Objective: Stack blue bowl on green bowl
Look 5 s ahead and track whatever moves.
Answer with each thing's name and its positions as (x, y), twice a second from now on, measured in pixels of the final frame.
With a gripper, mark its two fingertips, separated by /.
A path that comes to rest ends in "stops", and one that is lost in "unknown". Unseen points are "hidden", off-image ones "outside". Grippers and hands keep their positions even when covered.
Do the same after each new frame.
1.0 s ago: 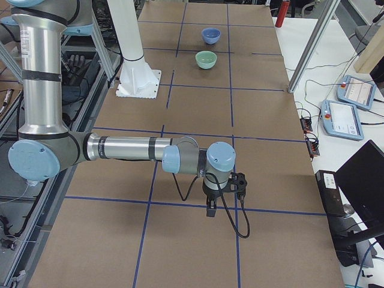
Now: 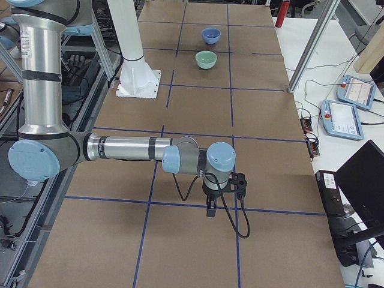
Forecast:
blue bowl: (211, 35) (211, 35) (211, 35) (211, 35) (210, 35) (210, 35) (209, 35) (208, 30) (208, 38) (209, 48) (207, 52)
left gripper: outside outside (208, 21)/(208, 19) (208, 25)/(208, 23) (208, 30)/(208, 27) (209, 30)/(209, 28) (209, 30)/(209, 28) (207, 24)/(207, 22) (206, 32)/(206, 30) (206, 42)/(206, 40) (204, 46)/(204, 44)

